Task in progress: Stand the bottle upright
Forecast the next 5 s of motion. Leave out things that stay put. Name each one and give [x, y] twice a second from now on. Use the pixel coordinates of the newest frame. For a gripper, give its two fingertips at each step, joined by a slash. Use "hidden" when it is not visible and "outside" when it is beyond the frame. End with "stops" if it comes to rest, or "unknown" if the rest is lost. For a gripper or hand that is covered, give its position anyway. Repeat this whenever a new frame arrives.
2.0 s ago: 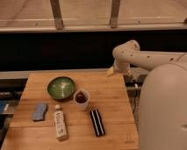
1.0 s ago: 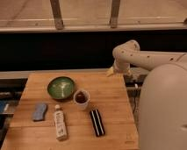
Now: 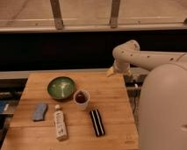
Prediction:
robot's right gripper: [109, 76]/[127, 75] [104, 75]/[122, 71] [84, 74]/[101, 68] [78, 75]/[96, 68] [77, 76]/[94, 68] [67, 86]/[85, 76] [54, 95]/[72, 83] [50, 96]/[68, 84] [51, 102]/[68, 89] [51, 107]/[68, 95] [52, 110]/[69, 99]

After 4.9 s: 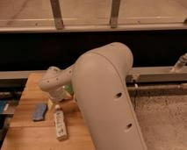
white labeled plastic bottle: [60, 123] [60, 123] [60, 123] [61, 123] [62, 123] [63, 123] [64, 118] [65, 111] [62, 100] [60, 91] [60, 88]
robot's right gripper: [52, 109]/[69, 98] [52, 110]/[69, 99] [50, 113]/[67, 102] [50, 115]/[67, 104] [51, 116]/[67, 106] [55, 113]/[61, 109] [55, 106]/[57, 105] [56, 100]/[57, 100] [58, 88]/[59, 88] [51, 77]/[52, 76] [52, 74]/[53, 74]

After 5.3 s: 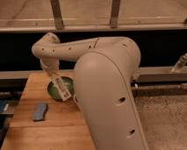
white labeled plastic bottle: [60, 87] [63, 81] [69, 69] [74, 67] [76, 68] [77, 68] [79, 68] [83, 69] [85, 71] [85, 72] [85, 73]
robot's right gripper: [52, 74]/[53, 74] [54, 70]/[55, 70] [61, 57]/[62, 56] [68, 55]/[70, 55] [72, 57]/[73, 56] [72, 56]/[73, 56] [75, 55]/[76, 55] [80, 57]/[81, 57] [82, 59]/[83, 59] [81, 60]/[82, 60] [81, 61]/[82, 61]

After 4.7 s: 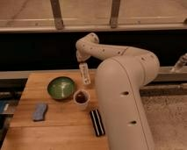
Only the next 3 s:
white labeled plastic bottle: [84, 72] [85, 73] [85, 74] [85, 76] [86, 77] [85, 76] [85, 74]
robot's right gripper: [81, 60]/[82, 60] [81, 61]/[82, 61] [82, 62]/[83, 62] [83, 63]/[84, 63] [82, 64]/[83, 64] [82, 63]/[83, 63] [81, 61]/[82, 61]

